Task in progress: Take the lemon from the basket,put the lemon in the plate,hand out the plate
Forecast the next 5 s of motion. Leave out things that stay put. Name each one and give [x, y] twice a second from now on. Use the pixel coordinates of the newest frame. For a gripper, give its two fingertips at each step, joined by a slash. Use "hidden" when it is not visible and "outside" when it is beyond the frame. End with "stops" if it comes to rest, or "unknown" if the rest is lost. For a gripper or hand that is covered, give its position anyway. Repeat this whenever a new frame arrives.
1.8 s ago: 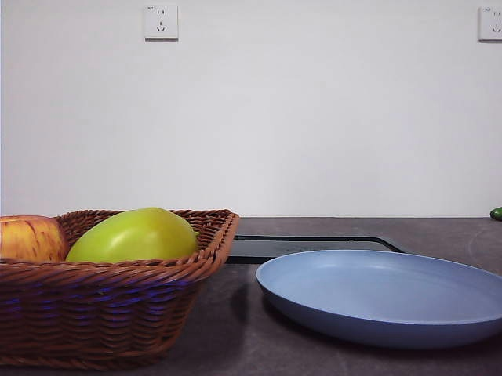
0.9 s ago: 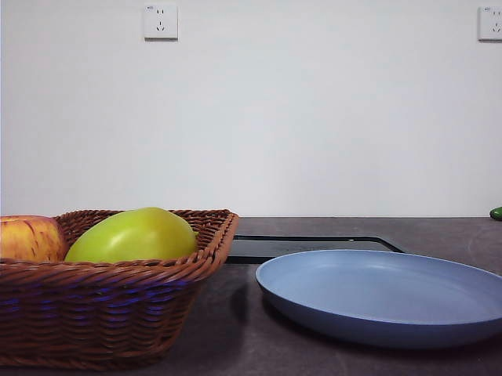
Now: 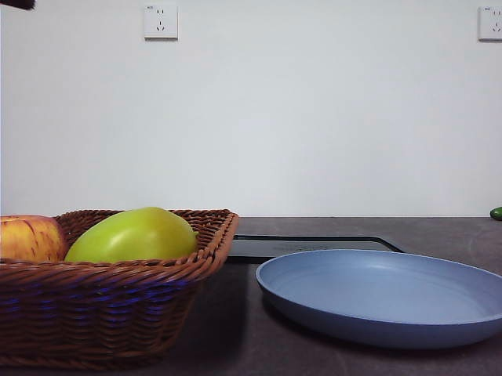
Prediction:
blue plate: [387, 298] [387, 298] [387, 298] [386, 298] [387, 226] [389, 162] [394, 150] [395, 150] [390, 188] [370, 174] [366, 170]
yellow lemon: hidden hidden hidden hidden hidden hidden hidden [137, 234] [271, 85] [349, 116] [358, 142]
left gripper: [33, 6]/[42, 0] [48, 48]/[65, 26] [21, 82]/[69, 33] [20, 89]/[70, 38] [53, 123]/[107, 80] [90, 164]/[147, 134] [117, 229]/[179, 219] [112, 240]/[166, 236] [257, 115]/[308, 88] [326, 142]/[392, 129] [331, 155]/[404, 139]
right gripper: outside outside [471, 249]/[500, 255] [460, 294]/[494, 314] [466, 218]/[486, 236] [473, 150]/[482, 167] [483, 138]/[491, 155] [484, 139]/[492, 155] [475, 175]/[484, 192] [454, 167]/[462, 182] [452, 163]/[459, 177]

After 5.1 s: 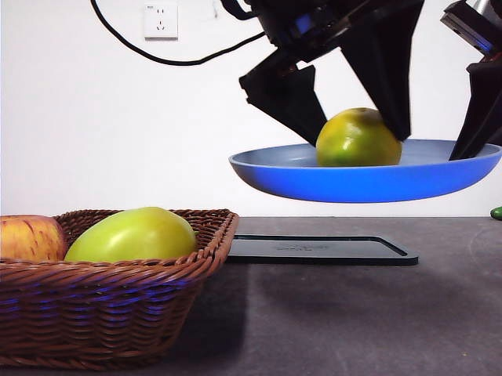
blue plate: [366, 170] [346, 179] [335, 203] [336, 235] [336, 240] stops
yellow lemon: [358, 144] [339, 159] [326, 188] [326, 222] [327, 226] stops
left gripper: [331, 156]/[405, 139] outside outside outside outside [120, 34]/[125, 32] [38, 47]/[42, 40] [11, 28]/[15, 19] outside outside outside
right gripper: [452, 163]/[459, 177] [417, 173]/[421, 187] [396, 196]/[398, 210] [395, 221]/[407, 236] [400, 151]/[415, 160] outside [447, 36]/[450, 45] [452, 49]/[456, 59] [453, 52]/[458, 62] stops

